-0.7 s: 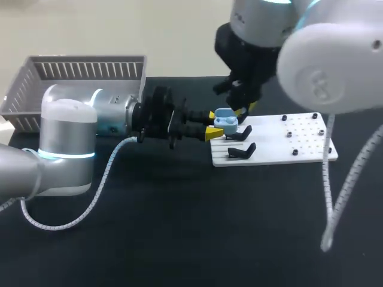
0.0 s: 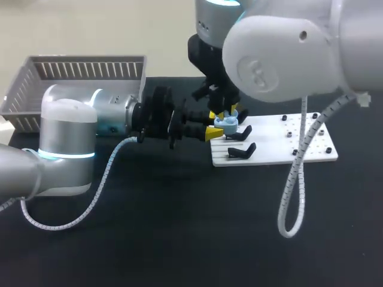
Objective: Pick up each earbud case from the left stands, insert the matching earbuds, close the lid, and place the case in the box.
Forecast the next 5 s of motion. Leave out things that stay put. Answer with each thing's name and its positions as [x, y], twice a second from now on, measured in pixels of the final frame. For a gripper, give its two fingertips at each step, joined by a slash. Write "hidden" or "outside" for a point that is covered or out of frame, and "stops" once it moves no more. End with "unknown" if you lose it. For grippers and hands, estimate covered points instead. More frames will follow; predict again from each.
light blue earbud case: [226, 123] [226, 123] [226, 123] [226, 123] [226, 123] [226, 123] [226, 123] [226, 123] [226, 124] [225, 124] [213, 116]
light blue earbud: [227, 114] [226, 114] [225, 115] [224, 116] [222, 118] [222, 119] [222, 120] [221, 121] hidden hidden hidden
robot's left gripper: [225, 123]/[223, 132] [225, 123]/[223, 132] [225, 123]/[223, 132] [224, 123]/[223, 133] [224, 123]/[223, 133] [224, 123]/[223, 133] [224, 123]/[223, 133] [224, 123]/[223, 133] [224, 123]/[223, 133] [224, 123]/[223, 133] [215, 117]/[214, 126]
robot's right gripper: [222, 117]/[228, 113] [223, 115]/[229, 111] [220, 117]/[226, 113] [219, 118]/[225, 114] [218, 120]/[224, 116] [211, 118]/[226, 108] [222, 93]/[260, 82] [230, 95]/[266, 86] [231, 107]/[266, 98] [229, 106]/[265, 96] [235, 94]/[268, 76]

